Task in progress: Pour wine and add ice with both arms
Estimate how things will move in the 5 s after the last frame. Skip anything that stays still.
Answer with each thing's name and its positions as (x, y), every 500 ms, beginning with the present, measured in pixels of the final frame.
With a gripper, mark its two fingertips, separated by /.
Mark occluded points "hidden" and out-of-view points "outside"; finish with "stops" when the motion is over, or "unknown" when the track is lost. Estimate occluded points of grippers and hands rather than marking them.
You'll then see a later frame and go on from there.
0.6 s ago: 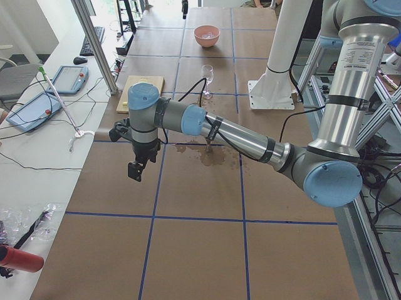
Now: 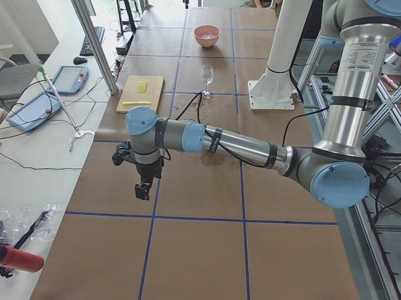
robot's left gripper: (147, 199)/(159, 179) (165, 212)/(172, 190) (170, 215)/(176, 193) (175, 219)/(180, 196) (174, 217)/(178, 195) (173, 216)/(177, 194) (173, 216)/(177, 194) (169, 213)/(174, 191) (163, 209)/(169, 187) (163, 203)/(169, 181) (163, 203)/(169, 181)
robot's right gripper: (187, 9)/(185, 4) (192, 8)/(190, 3) (198, 5)/(197, 1) stops

